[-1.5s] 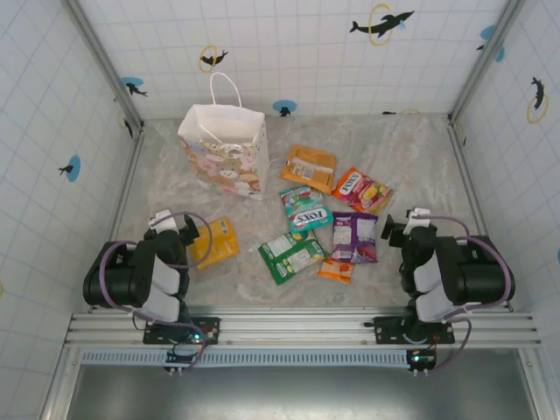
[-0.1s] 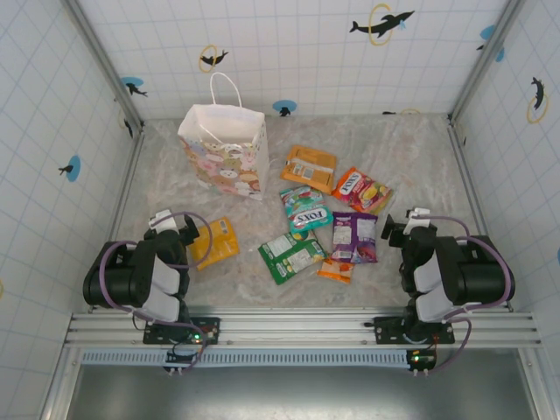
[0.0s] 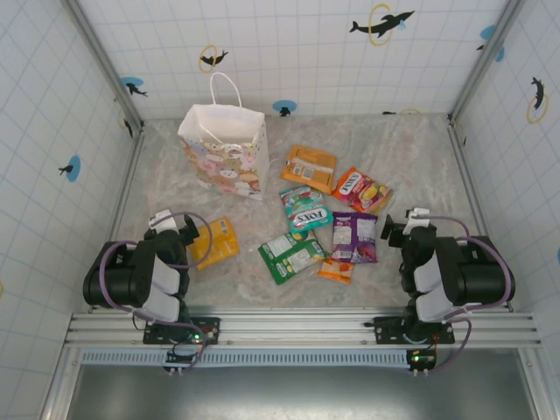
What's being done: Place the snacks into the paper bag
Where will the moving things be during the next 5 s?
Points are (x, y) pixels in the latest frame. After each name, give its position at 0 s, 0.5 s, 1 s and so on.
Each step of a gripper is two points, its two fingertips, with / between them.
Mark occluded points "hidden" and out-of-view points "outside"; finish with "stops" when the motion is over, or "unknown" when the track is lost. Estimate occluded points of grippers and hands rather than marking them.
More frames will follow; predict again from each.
patterned paper bag: (227, 150) (227, 150) (227, 150) (227, 150) (227, 150) (227, 150) (227, 150) (229, 151) (240, 157) (243, 163) (242, 163)
robot's left gripper: (156, 224)/(184, 214) (154, 219)/(182, 210) (163, 165)/(186, 159) (169, 135)/(190, 130) (209, 106)/(228, 107) (245, 127)/(262, 128) (258, 131)/(268, 132) (262, 131)/(262, 131) (257, 146)/(257, 146) (244, 160)/(252, 171) (236, 122)/(258, 133)
robot's right gripper: (389, 215)/(419, 219) (388, 207)/(419, 211) (377, 174)/(407, 179) (325, 165)/(357, 161) (310, 169)/(340, 163) (307, 174)/(337, 168) (305, 177)/(334, 170) (305, 179)/(334, 172) (301, 183)/(329, 175) (294, 184)/(321, 176) (289, 182)/(316, 175)

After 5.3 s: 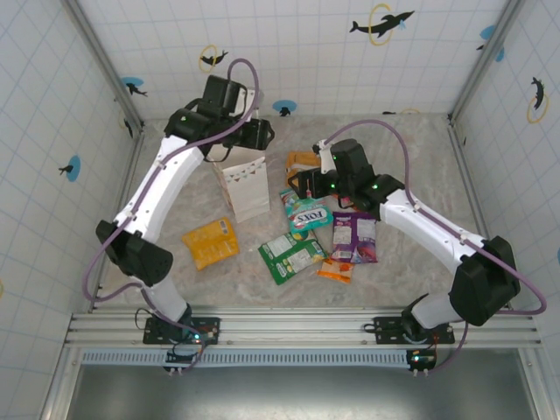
green snack packet: (291, 255) (291, 255) (291, 255) (291, 255) (291, 255) (291, 255) (291, 255) (291, 255) (292, 255) (298, 252) (308, 235)
robot's left gripper: (251, 132)/(273, 136) (257, 144)/(272, 144) (264, 145)/(264, 145) (265, 152)/(266, 152) (254, 153)/(274, 158) (255, 159)/(275, 165) (255, 181)/(273, 188) (250, 174)/(269, 182) (249, 158)/(269, 168) stops
robot's right gripper: (290, 181)/(316, 174) (291, 180)/(318, 173) (294, 183)/(321, 176) (297, 184)/(324, 178) (298, 185)/(325, 179) (306, 188)/(328, 184) (315, 233)/(329, 233) (311, 246)/(325, 246) (309, 248)/(313, 248) (316, 245)/(317, 245) (322, 237)/(323, 236)

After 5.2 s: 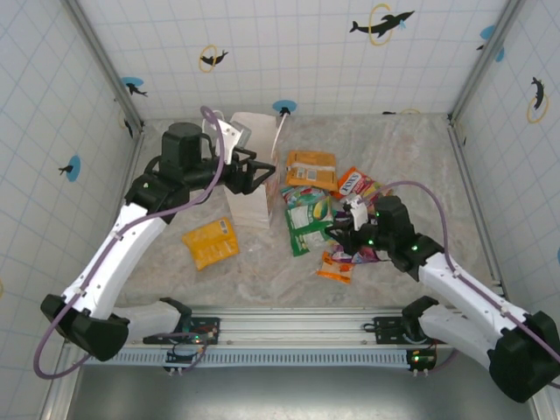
green snack packet: (311, 225) (309, 206) (302, 216) (299, 216) (296, 205) (293, 155) (283, 139) (268, 145) (254, 152) (251, 156) (254, 158)
robot's left gripper: (257, 157)/(274, 169) (270, 170)/(280, 189) (283, 190)/(286, 217) (288, 207)/(290, 227) (292, 208)/(293, 216) (292, 178)/(294, 182) (263, 92)/(268, 94) (255, 91)/(260, 93) (253, 131)/(257, 132) (247, 133)/(262, 137) (245, 125)/(262, 128)
robot's right gripper: (325, 230)/(327, 229) (328, 214)/(329, 213) (322, 221)/(323, 219) (321, 219)/(321, 216) (318, 213)/(318, 210) (331, 197)/(343, 178) (332, 184)/(347, 172) (332, 186)/(348, 179) (335, 193)/(350, 189) (338, 199)/(353, 200) (364, 209)/(380, 215)

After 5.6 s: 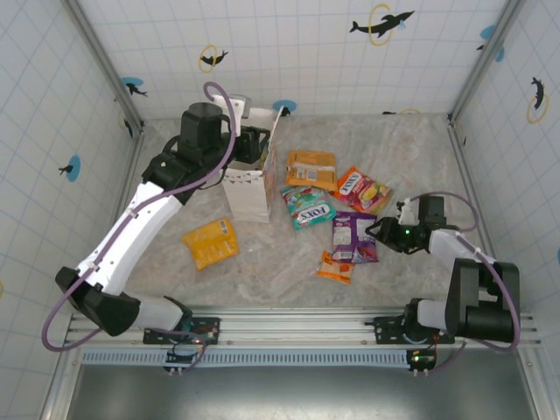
purple snack packet: (354, 237) (353, 237) (353, 234) (355, 196) (343, 143) (320, 115) (311, 114) (306, 116) (299, 115) (273, 98) (245, 92)
robot's left gripper: (252, 131)/(269, 134) (254, 127)/(270, 130) (256, 126)/(272, 129) (261, 123)/(276, 125) (280, 125)/(290, 127) (290, 124)/(295, 126) (291, 121)/(294, 124) (290, 118)/(289, 124) (285, 119)/(285, 120) (264, 100)/(265, 100) (236, 78)/(237, 78)
robot's right gripper: (366, 230)/(376, 237) (362, 235)/(370, 240) (366, 230)/(366, 230) (371, 191)/(371, 191) (348, 144)/(348, 144) (327, 118)/(327, 118) (321, 117)/(321, 117) (320, 118)/(320, 118) (320, 114)/(320, 114) (320, 119)/(325, 117) (317, 134)/(324, 133)

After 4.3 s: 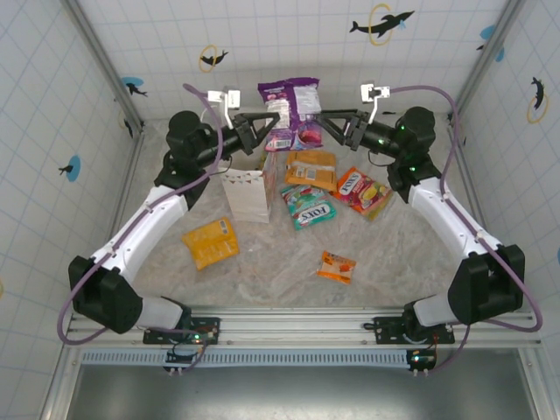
purple snack packet: (291, 115) (246, 73) (244, 119) (247, 143) (252, 152) (258, 162) stops
yellow snack packet: (211, 242) (211, 242) (211, 242) (211, 242) (211, 242) (211, 242) (211, 242) (211, 242) (211, 242) (213, 244) (223, 247)
robot's left gripper: (278, 116)/(278, 116) (239, 78)/(240, 78) (242, 116)/(243, 116) (242, 130)/(252, 133) (236, 129)/(253, 134) (228, 159)/(246, 161) (205, 173)/(224, 171) (206, 177)/(225, 174) (211, 176)/(229, 174) stops
robot's right gripper: (318, 116)/(321, 113) (319, 127)/(326, 126) (316, 144)/(324, 144) (317, 151)/(325, 151) (314, 175)/(324, 176) (288, 238)/(298, 241) (251, 251)/(260, 259) (221, 257)/(227, 265) (221, 250)/(225, 257) (223, 248)/(224, 249) (236, 254)/(237, 255)

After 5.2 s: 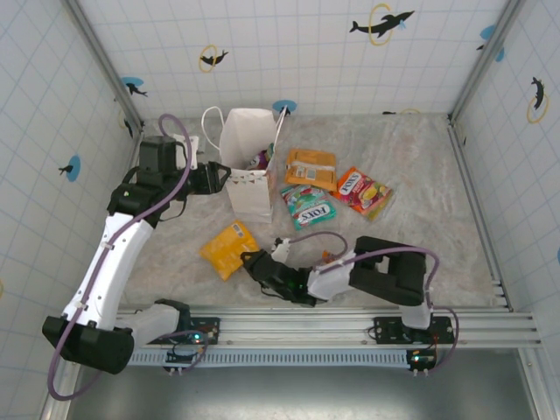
yellow snack packet: (230, 249) (246, 258) (257, 235) (267, 206) (268, 188) (256, 148) (237, 114) (243, 123) (251, 149) (260, 162) (260, 162)
robot's left gripper: (212, 172)/(229, 171) (218, 167)/(235, 167) (234, 164)/(247, 168) (247, 175)/(255, 182) (252, 183)/(255, 186) (247, 160)/(247, 160) (219, 107)/(219, 107) (240, 124)/(241, 124) (241, 129)/(246, 130) (243, 126)/(259, 128) (249, 145)/(264, 145)
robot's right gripper: (244, 254)/(245, 255) (261, 261)/(262, 261) (273, 239)/(274, 238) (291, 212)/(292, 211) (289, 189)/(289, 188) (293, 173)/(298, 170) (304, 173)/(311, 170) (309, 177)/(317, 176) (313, 180)/(322, 180) (321, 188)/(330, 190) (331, 195)/(343, 199)

